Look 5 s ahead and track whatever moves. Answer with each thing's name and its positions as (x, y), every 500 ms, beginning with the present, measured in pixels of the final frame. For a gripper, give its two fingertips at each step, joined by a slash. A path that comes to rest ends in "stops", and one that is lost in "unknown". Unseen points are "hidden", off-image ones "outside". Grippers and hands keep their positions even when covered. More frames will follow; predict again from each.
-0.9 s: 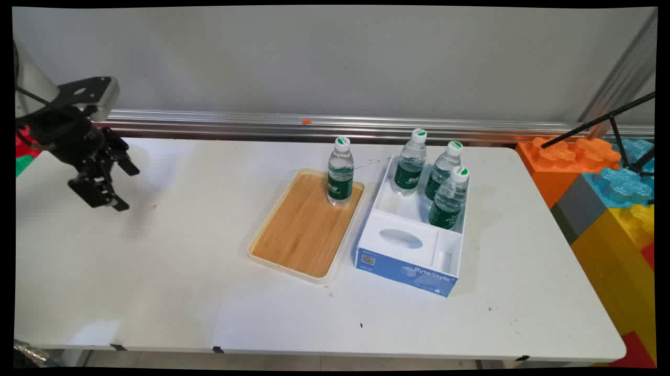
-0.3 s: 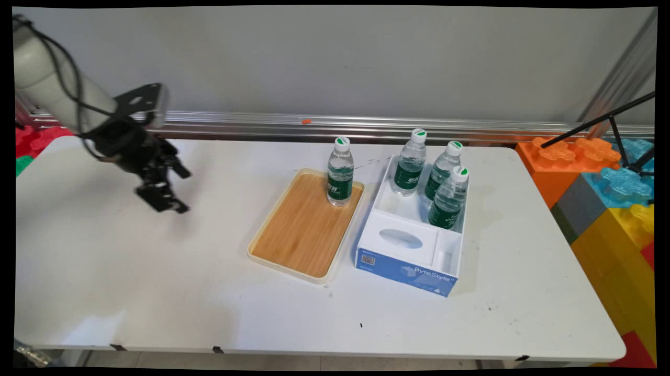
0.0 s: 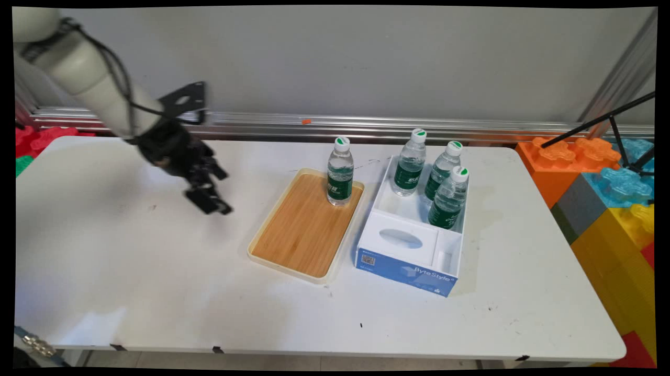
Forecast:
clear water bottle with green label: (448, 203) (448, 203) (448, 203) (448, 203) (448, 203) (448, 203) (450, 204) (456, 182) (450, 148) (390, 130) (319, 131)
black robot gripper: (228, 211)/(225, 176) (311, 216)/(299, 181) (393, 212)/(377, 179) (428, 215)/(412, 182) (461, 219)/(443, 186) (466, 222)/(448, 189) (465, 218)/(453, 195) (474, 196)/(460, 173) (468, 161)/(455, 138) (403, 145)/(395, 121) (326, 145)/(324, 121)

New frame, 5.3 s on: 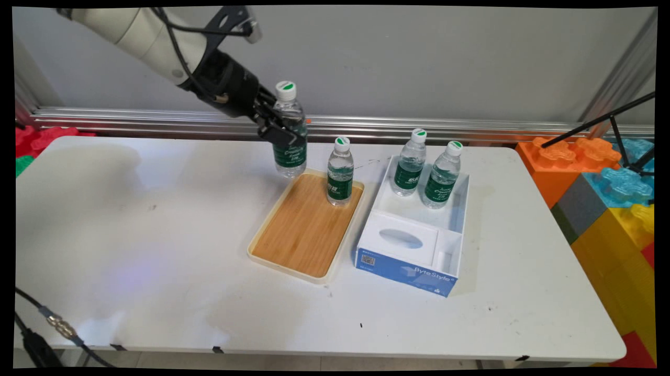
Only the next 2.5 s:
clear water bottle with green label: (289, 132) (290, 139) (292, 147) (293, 155) (296, 164) (298, 165)
black robot gripper: (294, 142)/(296, 120) (294, 149)/(296, 128) (293, 156)/(296, 136) (293, 163)/(295, 145) (295, 172)/(298, 152) (296, 177)/(301, 149)

